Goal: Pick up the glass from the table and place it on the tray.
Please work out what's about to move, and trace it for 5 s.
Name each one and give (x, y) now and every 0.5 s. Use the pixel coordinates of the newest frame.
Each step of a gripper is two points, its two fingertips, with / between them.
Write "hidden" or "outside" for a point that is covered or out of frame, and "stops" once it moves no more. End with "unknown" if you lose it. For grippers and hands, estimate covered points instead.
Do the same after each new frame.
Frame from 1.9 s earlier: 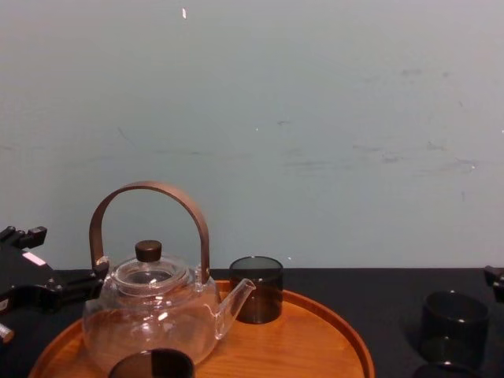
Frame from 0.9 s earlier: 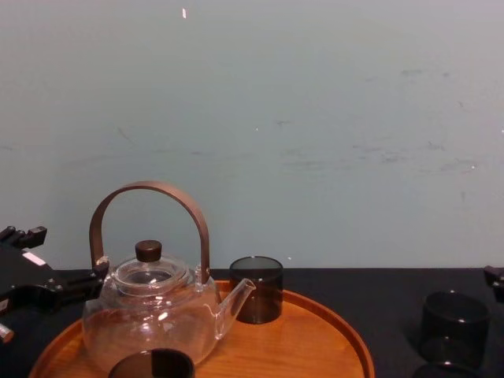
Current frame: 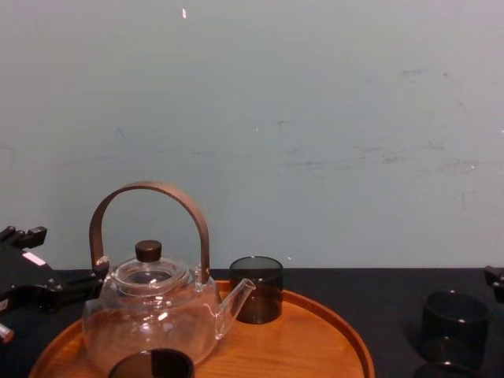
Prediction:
right gripper: (488, 272)/(502, 235) (487, 272)/(502, 235) (478, 271)/(502, 232) (458, 283)/(502, 243) (427, 318)/(491, 273) (413, 344)/(475, 297) (418, 361)/(481, 314) (423, 376)/(487, 332) outside outside outside

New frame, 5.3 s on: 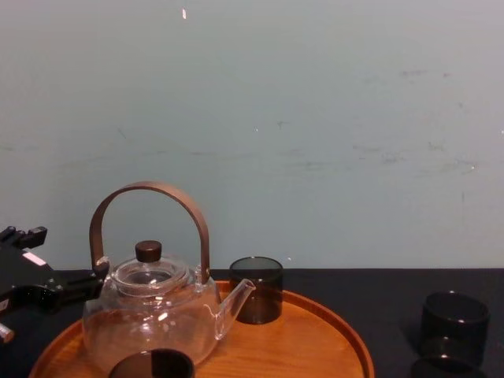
smoky grey glass: (446, 371) (437, 369) (428, 368) (427, 367) (417, 360) (400, 349) (329, 342) (293, 350) (257, 359) (257, 361) (257, 364)
right gripper: outside (392, 376)/(443, 376) (388, 376)/(440, 374) (387, 376)/(439, 373) (377, 376)/(429, 359) (358, 373)/(411, 335) (290, 367)/(343, 327) (255, 372)/(308, 340) (220, 376)/(272, 354) (221, 376)/(272, 361) (221, 376)/(273, 369)

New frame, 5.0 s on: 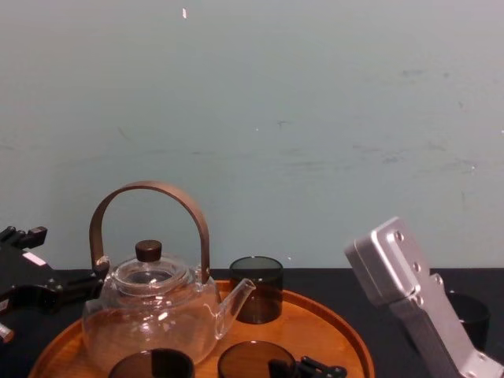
right gripper: (221, 376)/(273, 369) (227, 376)/(281, 371) (232, 376)/(288, 373) (268, 376)/(325, 366) (371, 367)/(425, 337) (464, 348)/(502, 309) (474, 341)/(502, 306) (453, 336)/(501, 309) (437, 335)/(492, 315) (431, 331)/(483, 312) (423, 331)/(475, 310)

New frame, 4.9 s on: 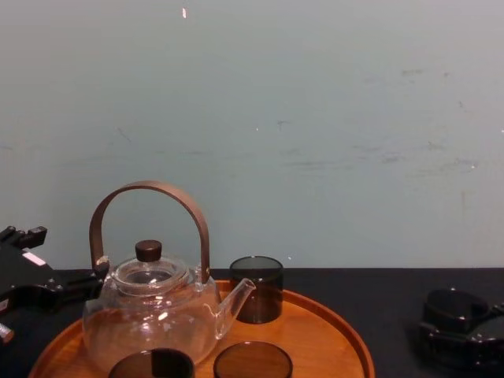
smoky grey glass: (455, 328) (456, 327) (456, 327) (449, 319) (435, 306) (391, 280) (348, 284) (320, 299) (308, 319) (304, 328) (303, 329)
right gripper: (423, 331)/(475, 310) (424, 330)/(474, 309) (426, 329)/(474, 309) (419, 321)/(467, 300) (405, 310)/(452, 287) (361, 287)/(409, 259) (319, 292)/(365, 264) (290, 308)/(336, 279) (279, 327)/(324, 298) (276, 339)/(324, 308) (274, 349)/(329, 313)

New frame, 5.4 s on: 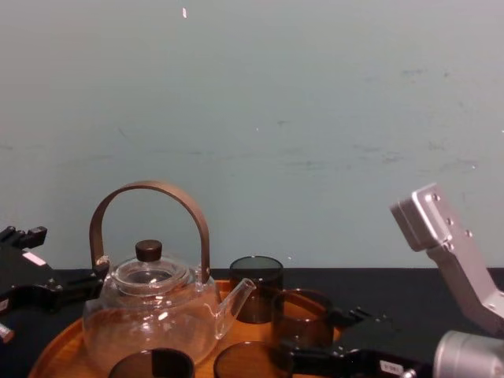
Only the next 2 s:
right gripper: (273, 356)/(332, 317) (329, 350)/(380, 315) (422, 300)/(480, 276) (480, 284)/(502, 255) (474, 286)/(502, 256)

